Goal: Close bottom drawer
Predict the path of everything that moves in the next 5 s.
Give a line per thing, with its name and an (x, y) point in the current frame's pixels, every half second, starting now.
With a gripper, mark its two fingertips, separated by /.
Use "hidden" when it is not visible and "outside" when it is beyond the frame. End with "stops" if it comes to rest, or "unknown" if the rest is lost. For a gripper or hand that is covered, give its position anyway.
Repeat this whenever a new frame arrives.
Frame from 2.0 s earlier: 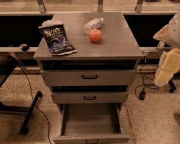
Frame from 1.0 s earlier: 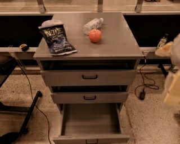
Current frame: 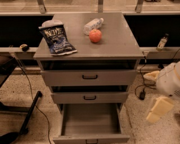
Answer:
robot gripper: (144, 76)/(148, 123) (127, 86)/(128, 128) (123, 83)/(122, 124) (121, 92)/(120, 131) (117, 101)/(118, 136) (115, 105)/(117, 139) (114, 110)/(116, 143) (114, 116)/(118, 143) (114, 116)/(118, 143) (114, 123)/(118, 143) (112, 134)/(114, 143)

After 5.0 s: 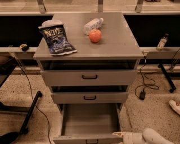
gray drawer with black handle: (91, 124) (91, 124) (91, 124) (91, 124) (91, 123) (91, 121) (91, 119) (91, 115) (91, 112) (90, 108) (90, 107)
robot gripper: (112, 134)/(114, 143) (112, 141)/(111, 143) (111, 141)/(111, 143) (111, 142)/(111, 143) (110, 141)/(110, 143) (107, 138)/(108, 140) (105, 133)/(105, 135) (102, 128)/(102, 129) (99, 122)/(99, 123) (97, 116)/(98, 118) (97, 114)/(97, 116)

